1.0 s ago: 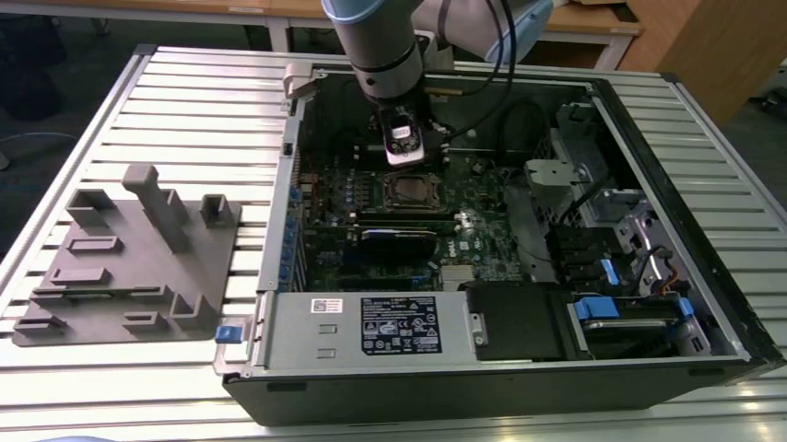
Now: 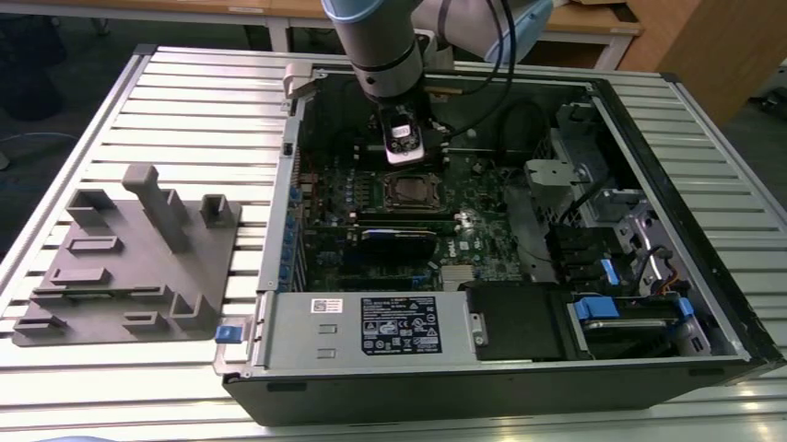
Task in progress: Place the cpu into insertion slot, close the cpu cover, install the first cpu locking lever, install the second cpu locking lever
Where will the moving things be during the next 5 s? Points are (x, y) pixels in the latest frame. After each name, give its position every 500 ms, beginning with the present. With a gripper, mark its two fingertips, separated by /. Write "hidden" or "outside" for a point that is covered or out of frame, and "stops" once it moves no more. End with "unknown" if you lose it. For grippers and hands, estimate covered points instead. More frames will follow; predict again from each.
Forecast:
gripper: (420, 169)/(420, 169) (417, 162)/(417, 162) (417, 161)/(417, 161) stops

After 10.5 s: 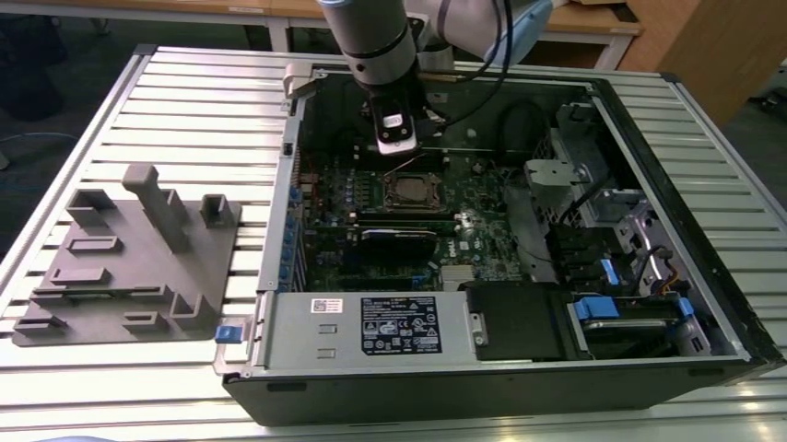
gripper: (416, 159)/(415, 158) (415, 161)/(415, 161) (416, 163)/(416, 163) (417, 164)/(417, 164) (418, 165)/(417, 165) (419, 167)/(419, 167) (419, 167)/(419, 167) (419, 169)/(419, 169) stops

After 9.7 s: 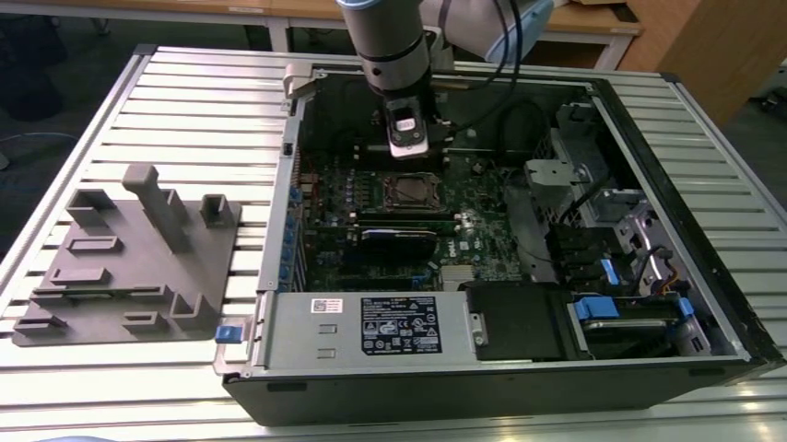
gripper: (422, 169)/(422, 169) (422, 168)/(422, 168) (422, 168)/(422, 168) (413, 172)/(413, 172) (408, 174)/(408, 174) (407, 174)/(407, 174) (405, 175)/(405, 175) (402, 178)/(402, 178) (402, 181)/(402, 181) (402, 185)/(402, 185) (402, 188)/(402, 188)

